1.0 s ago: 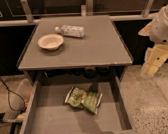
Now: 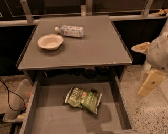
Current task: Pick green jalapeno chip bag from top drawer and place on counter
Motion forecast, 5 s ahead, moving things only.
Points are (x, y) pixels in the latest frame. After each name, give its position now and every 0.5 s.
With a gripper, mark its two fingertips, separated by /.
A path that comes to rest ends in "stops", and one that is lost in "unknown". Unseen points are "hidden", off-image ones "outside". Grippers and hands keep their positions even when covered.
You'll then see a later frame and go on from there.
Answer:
green jalapeno chip bag: (83, 100) (83, 100) (83, 100) (83, 100) (83, 100) (83, 100) (83, 100) (83, 100) (83, 100) (83, 97) (82, 96)
robot gripper: (132, 48)/(138, 97) (121, 60)/(127, 110) (118, 64)/(124, 115) (109, 71)/(111, 116) (102, 78)/(100, 118) (99, 82)/(94, 117) (96, 83)/(88, 115) (93, 84)/(85, 112) (90, 86)/(82, 110) (87, 90)/(82, 104) (87, 90)/(83, 102)

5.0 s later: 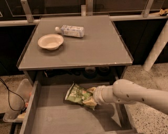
green jalapeno chip bag: (82, 96) (83, 97) (85, 101) (88, 100) (91, 91) (95, 72) (96, 66) (99, 58) (103, 47) (103, 46) (104, 44)
robot gripper: (87, 90)/(83, 102) (87, 91)/(84, 102) (89, 94)/(87, 105) (92, 92)/(91, 101) (93, 82)/(93, 90) (99, 63)/(98, 71) (100, 57)/(99, 64) (103, 50)/(101, 58) (108, 41)/(105, 47) (108, 39)/(105, 45) (109, 38)/(106, 43)

